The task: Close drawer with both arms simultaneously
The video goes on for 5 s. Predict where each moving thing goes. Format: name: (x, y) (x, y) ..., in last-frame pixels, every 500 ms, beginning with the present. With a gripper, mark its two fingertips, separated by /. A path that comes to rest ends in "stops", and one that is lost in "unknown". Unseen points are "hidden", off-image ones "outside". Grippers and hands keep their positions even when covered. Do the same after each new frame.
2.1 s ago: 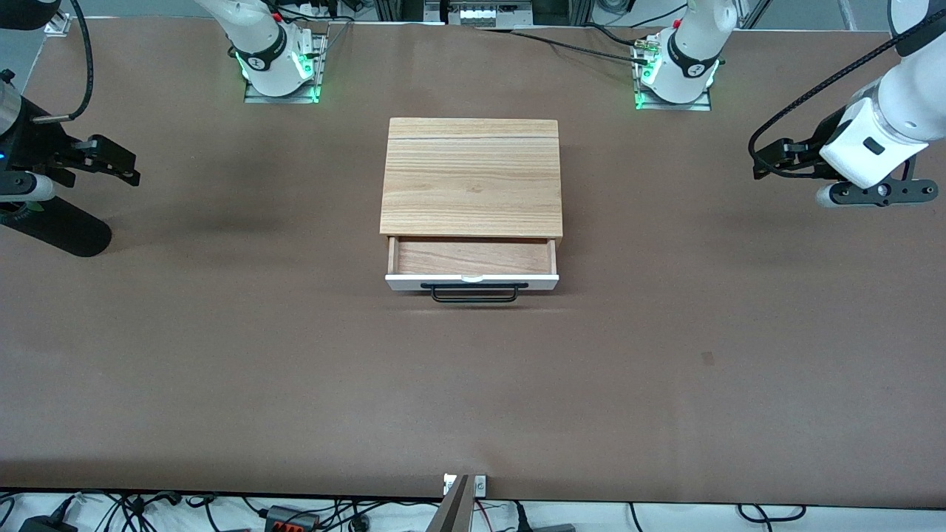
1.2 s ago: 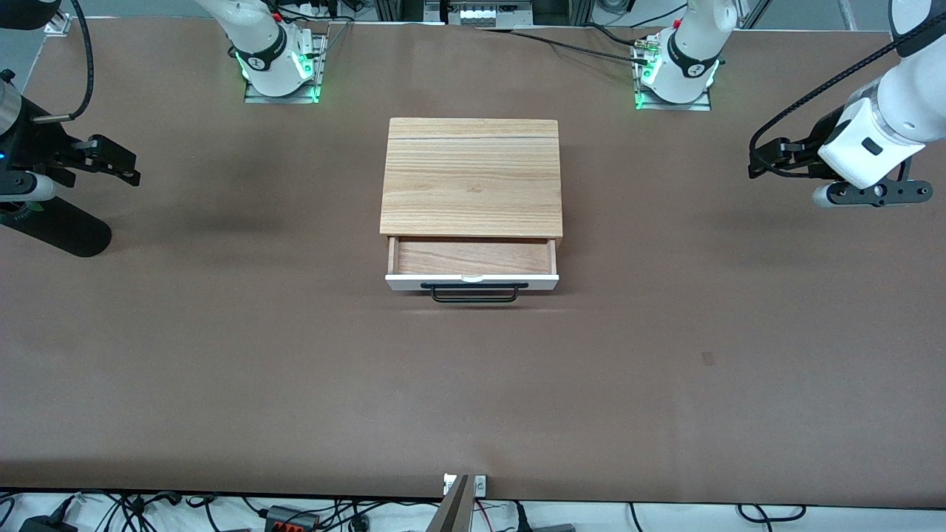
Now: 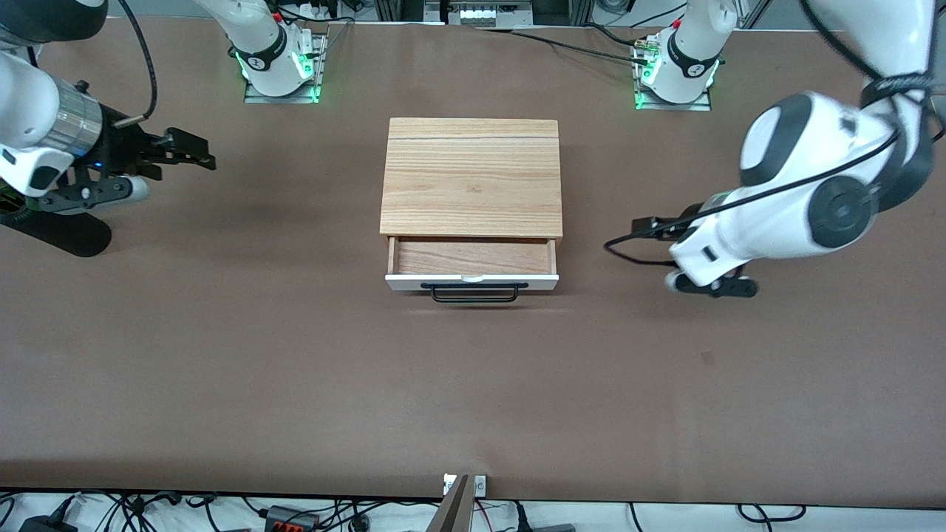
white drawer with black handle: (471, 269) (471, 269) (471, 269) (471, 269) (471, 269) (471, 269) (472, 266) (473, 263) (474, 260) (477, 254) (477, 249)
robot's left gripper: (637, 231)/(685, 236) (584, 262)/(628, 268) (551, 289)/(592, 295) (533, 286)/(574, 293) (534, 289)/(574, 296) (529, 288)/(569, 295) (526, 283)/(566, 291) (527, 279)/(566, 287) (528, 276)/(567, 283) (532, 266)/(572, 273) (530, 260)/(568, 267)
robot's right gripper: (162, 175)/(211, 165) (238, 192)/(273, 176) (341, 242)/(357, 230) (363, 280)/(381, 269) (393, 300)/(419, 290) (406, 301)/(433, 291) (407, 293)/(434, 282) (408, 289)/(435, 279) (409, 286)/(436, 276) (414, 279)/(441, 268) (414, 272)/(440, 262)

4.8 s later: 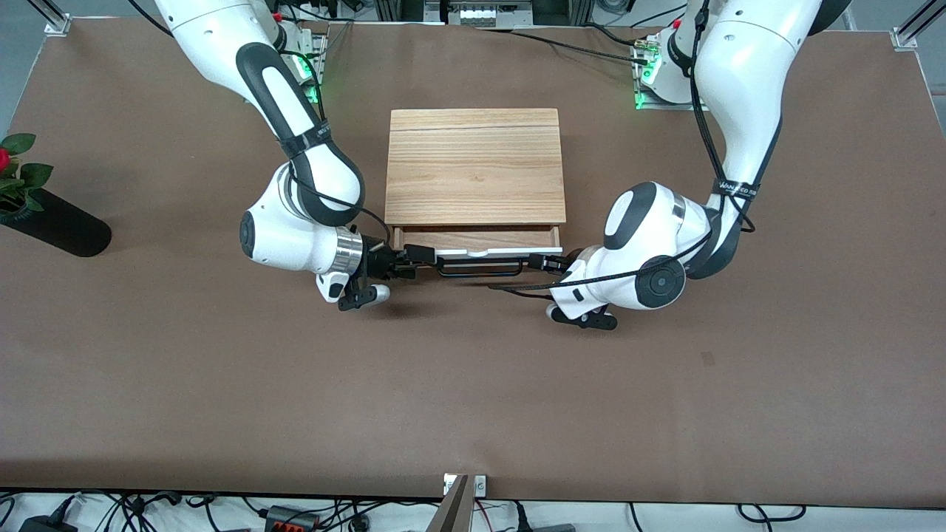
white drawer with black handle: (477, 250) (477, 247) (477, 247) (476, 242) (476, 240) (476, 239) (476, 237) (476, 236) (472, 235) (465, 235) (463, 235)
robot's left gripper: (533, 262)/(572, 269) (528, 259)/(567, 265) (531, 258)/(570, 264) (534, 254)/(573, 260) (535, 245)/(574, 251) (536, 240)/(574, 246) (537, 236)/(575, 242) (537, 235)/(575, 241) (540, 238)/(578, 243) (557, 254)/(594, 257) (595, 264)/(634, 269)
robot's right gripper: (414, 274)/(441, 264) (413, 270)/(440, 261) (413, 269)/(439, 260) (411, 261)/(437, 251) (411, 257)/(438, 246) (412, 251)/(438, 240) (412, 244)/(438, 233) (412, 243)/(438, 232) (405, 247)/(434, 233) (339, 245)/(374, 228) (276, 244)/(321, 227)

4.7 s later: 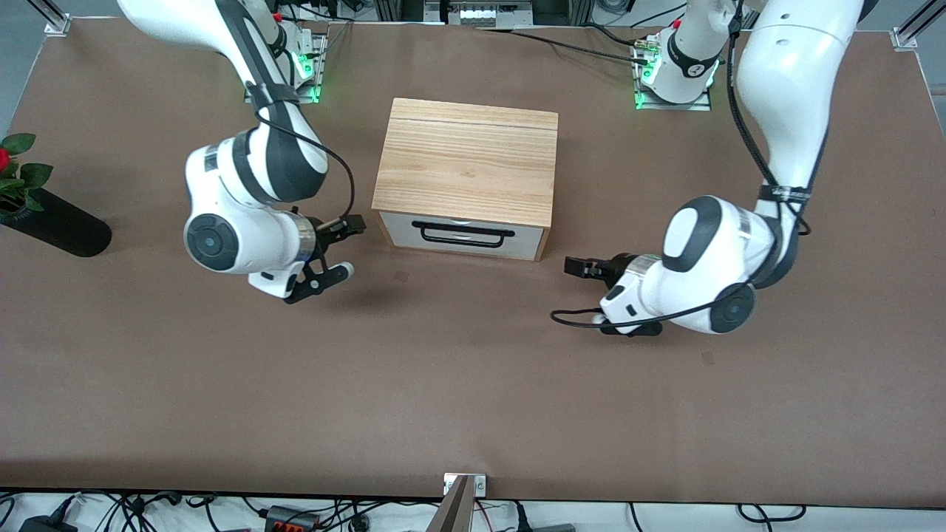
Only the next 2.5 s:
robot's left gripper: (566, 262)/(604, 266) (617, 262)/(657, 266) (693, 223)/(742, 227) (751, 195)/(803, 195) (742, 159)/(796, 157) (738, 158)/(792, 156)
robot's right gripper: (317, 247)/(355, 229) (251, 230)/(299, 214) (131, 217)/(191, 210) (89, 223)/(151, 218) (80, 201)/(138, 197) (84, 200)/(141, 197)

